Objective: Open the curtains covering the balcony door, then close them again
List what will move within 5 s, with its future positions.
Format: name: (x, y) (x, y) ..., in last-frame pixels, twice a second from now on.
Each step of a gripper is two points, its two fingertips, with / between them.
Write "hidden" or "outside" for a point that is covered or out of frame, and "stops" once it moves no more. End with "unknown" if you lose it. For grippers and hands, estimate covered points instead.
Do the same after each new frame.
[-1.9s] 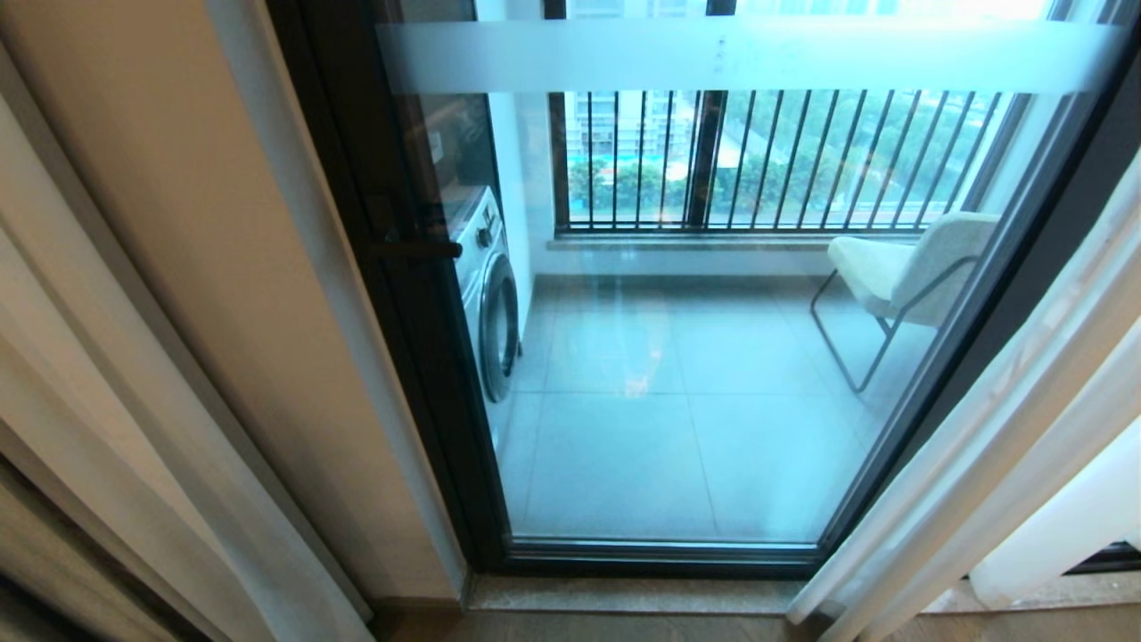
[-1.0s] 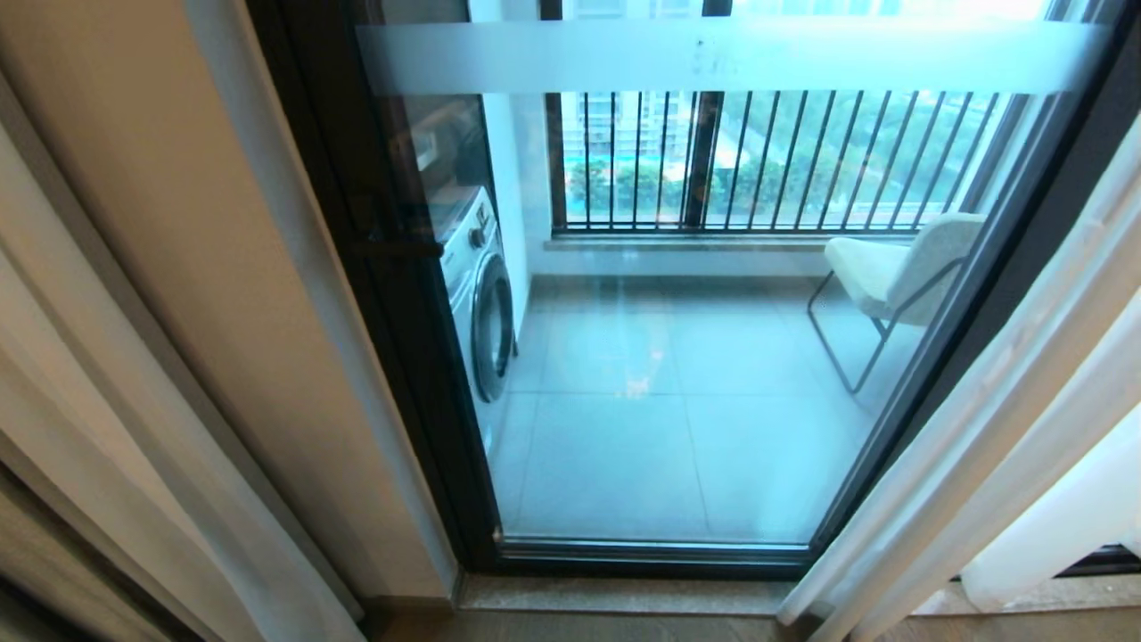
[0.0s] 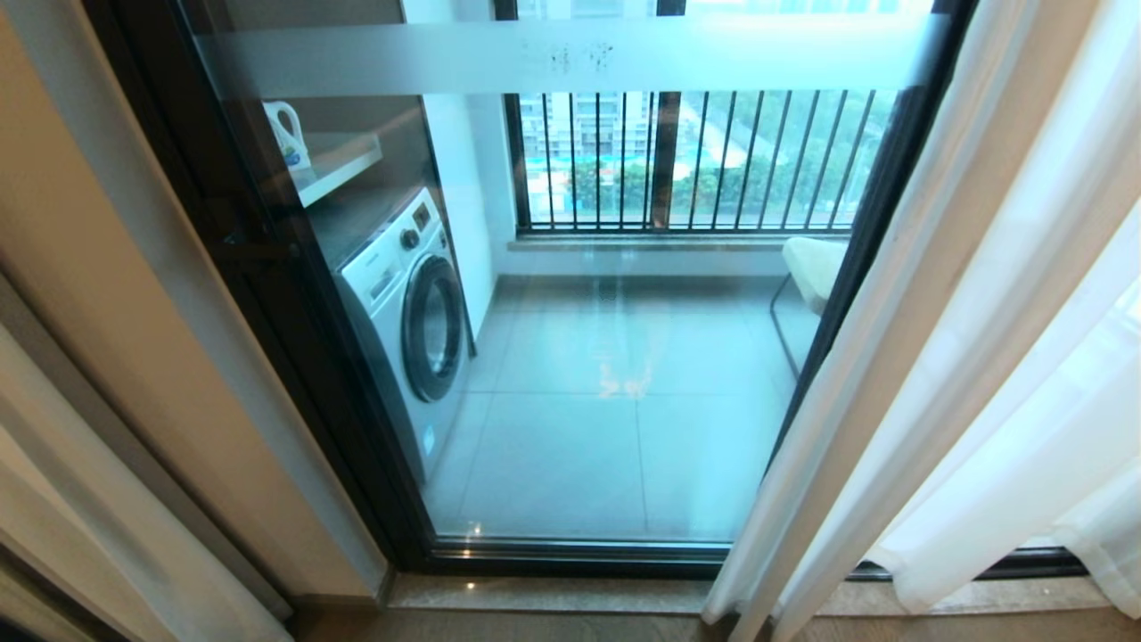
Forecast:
white sheer curtain: (977, 330) (954, 317) stops
robot's right gripper: outside outside outside outside outside outside outside outside (1050, 376)/(1052, 374) (967, 384)/(999, 349) (878, 347)/(929, 302)

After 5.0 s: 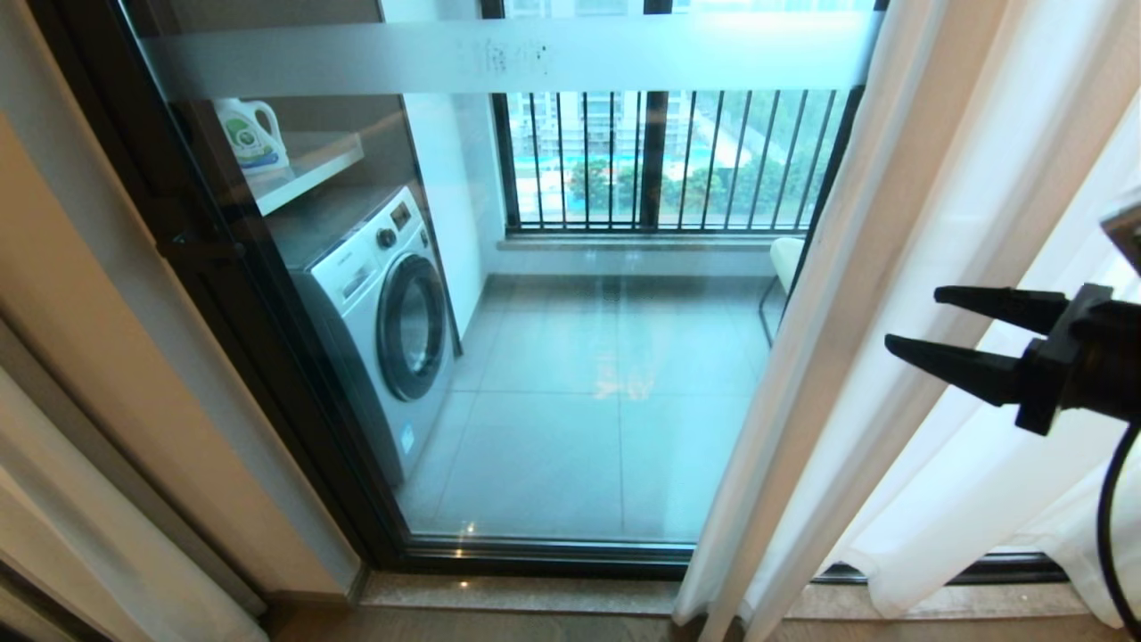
robot's right gripper: (878, 347)/(929, 302) (837, 297)/(904, 263) (804, 264)/(872, 242) (789, 234)/(863, 223) (774, 234)/(848, 224) (800, 229)/(840, 224) (831, 213)/(833, 213) (849, 209)/(851, 209) (884, 193)/(886, 193) (906, 182)/(908, 182) (912, 174)/(914, 174)

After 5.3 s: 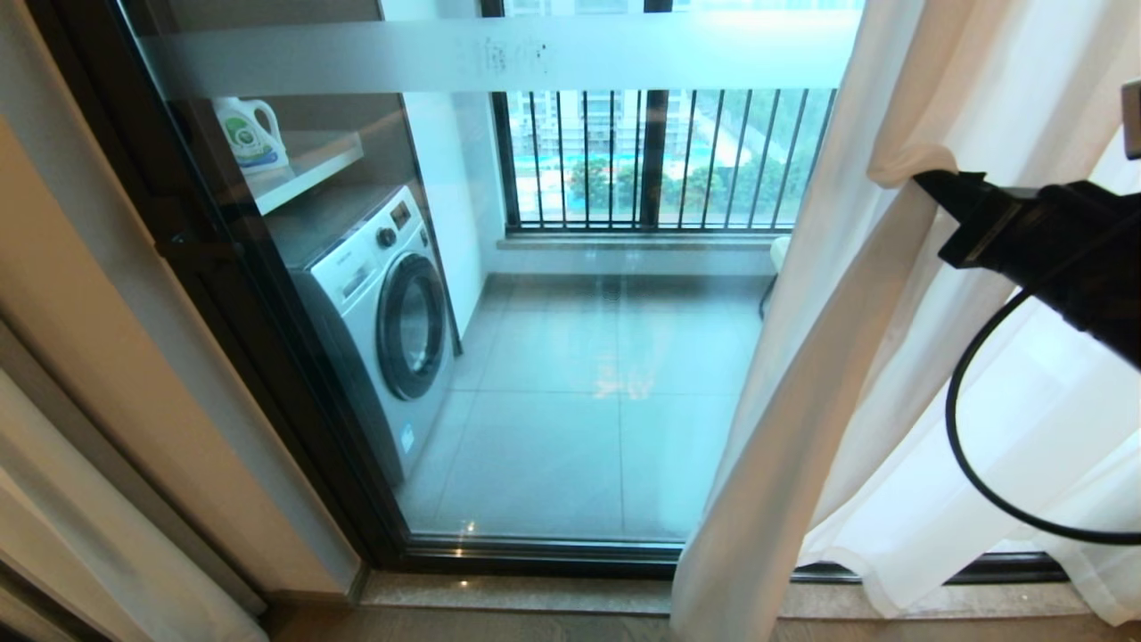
white sheer curtain: (952, 317) (936, 313) (921, 309) (901, 305) (877, 301) (856, 300) (825, 297) (796, 288) (760, 275) (725, 268) (690, 263)

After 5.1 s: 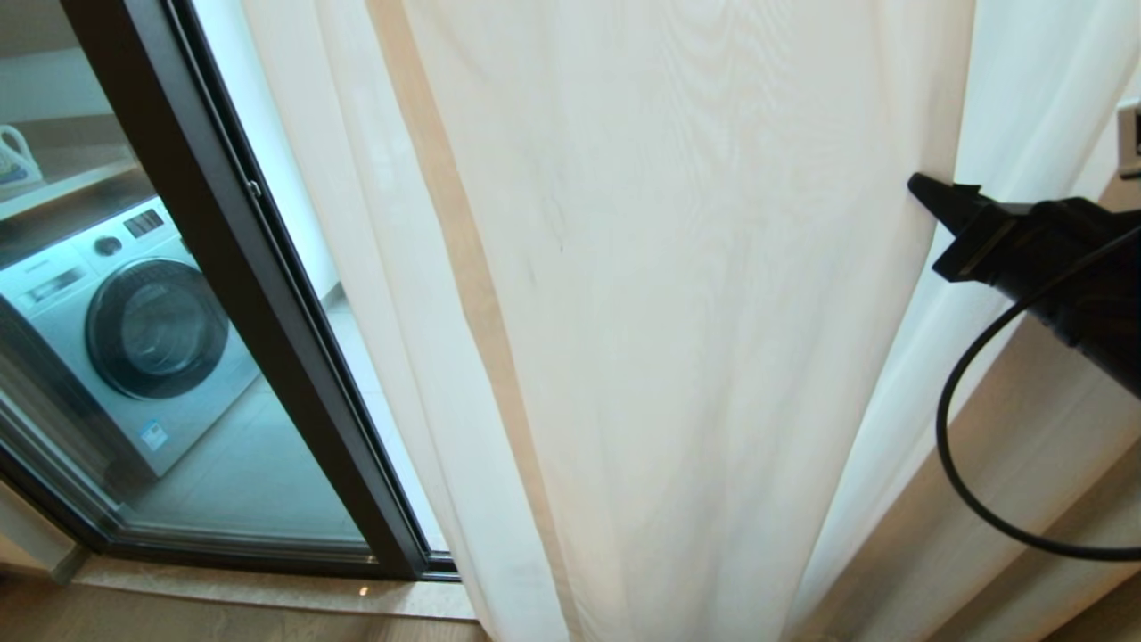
white sheer curtain: (681, 262) (657, 262) (653, 262) (682, 273) (728, 286) (781, 297) (818, 309) (839, 316) (865, 322) (898, 334) (922, 341)
robot's right gripper: (911, 191)/(914, 191) (913, 191)/(915, 191) (924, 177)/(926, 177) (1001, 133)/(1004, 133) outside outside outside stops

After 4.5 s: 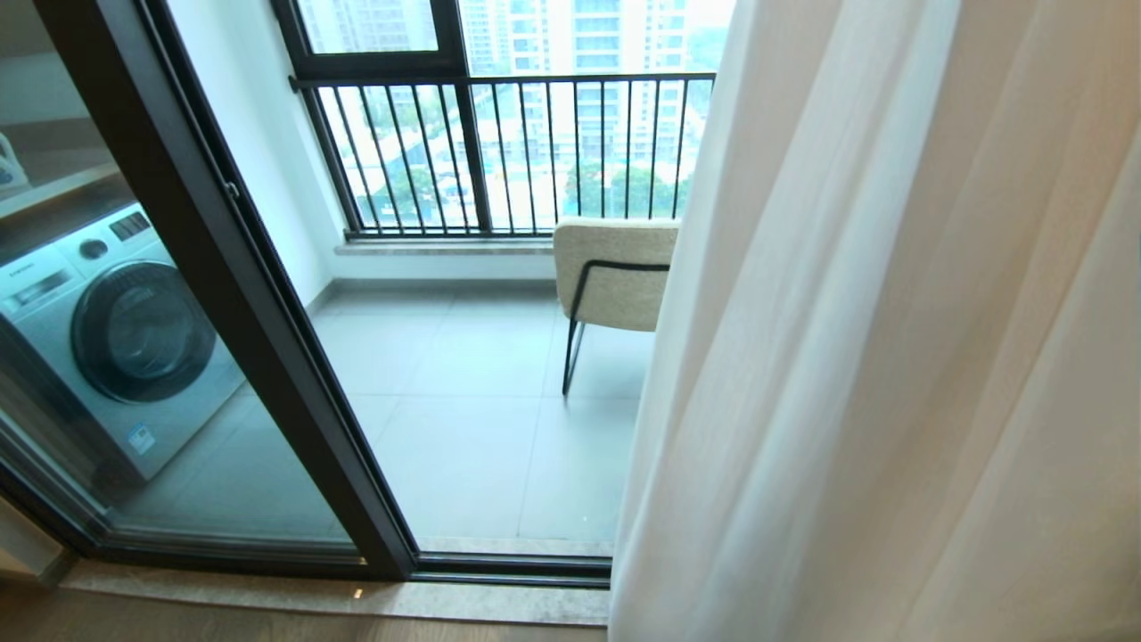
white sheer curtain: (900, 335) (922, 341) (932, 341) (945, 351) (950, 353) (949, 348) (945, 341) (950, 342) (943, 332) (927, 306) (923, 297)
robot's right gripper: outside outside outside outside outside outside outside outside outside outside (1130, 268)/(1133, 267)

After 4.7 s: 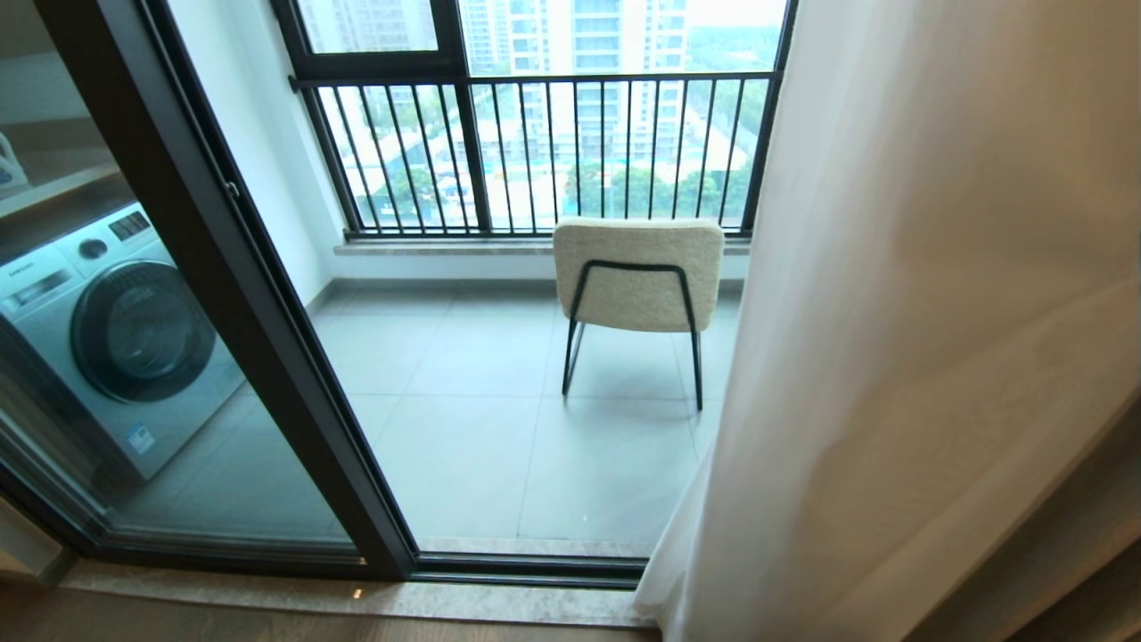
white sheer curtain: (922, 298) (924, 296) (927, 294) (929, 293) (930, 295) (931, 300) (928, 301) (919, 296) (904, 289) (892, 285) (886, 285)
robot's right gripper: outside (1114, 268)/(1116, 267) (1077, 284)/(1105, 274) (1068, 312)/(1128, 288) (1128, 340)/outside outside outside outside outside outside outside

